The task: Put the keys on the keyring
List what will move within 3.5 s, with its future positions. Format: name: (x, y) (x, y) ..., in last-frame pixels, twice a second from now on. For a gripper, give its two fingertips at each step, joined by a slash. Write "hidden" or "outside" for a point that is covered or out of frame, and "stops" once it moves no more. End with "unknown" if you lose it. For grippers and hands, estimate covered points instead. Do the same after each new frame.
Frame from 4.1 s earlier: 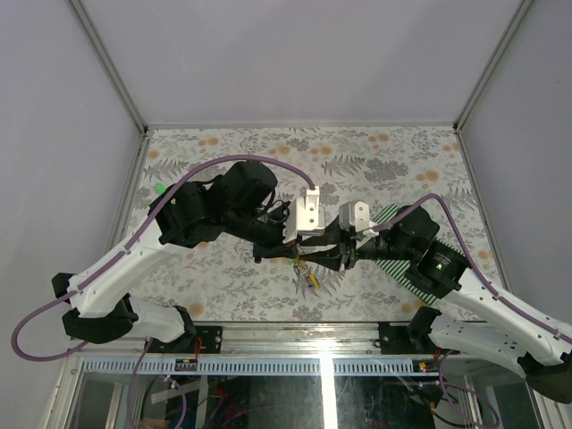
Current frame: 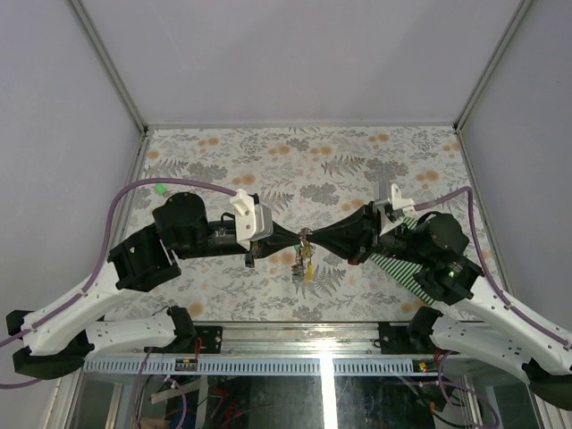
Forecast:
large keyring with tagged keys: (303, 256) (302, 242) (313, 244) (310, 245) (302, 244) stops
robot's left gripper: (302, 240)/(302, 241) (290, 230)/(293, 240) (244, 193)/(272, 211) (224, 199)/(255, 203) (209, 211)/(239, 206) (203, 214)/(231, 203) (189, 192)/(219, 183) (185, 212)/(214, 204)
robot's right gripper: (307, 234)/(307, 234) (304, 217)/(304, 217) (315, 222)/(315, 222) (308, 224)/(308, 224) (288, 215)/(291, 213) (289, 208)/(313, 195) (361, 213)/(392, 196) (378, 226)/(410, 219)

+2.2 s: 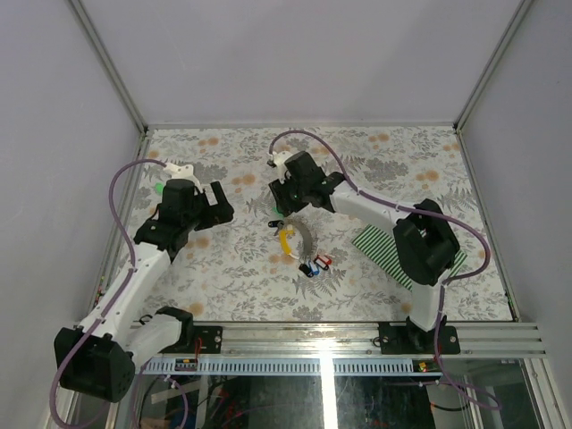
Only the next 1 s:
robot's left gripper: (204, 216)/(233, 208) (201, 209)/(230, 199) (185, 197)/(215, 188)
robot's right gripper: (280, 211)/(290, 204) (306, 198)/(332, 182) (375, 219)/(407, 206)

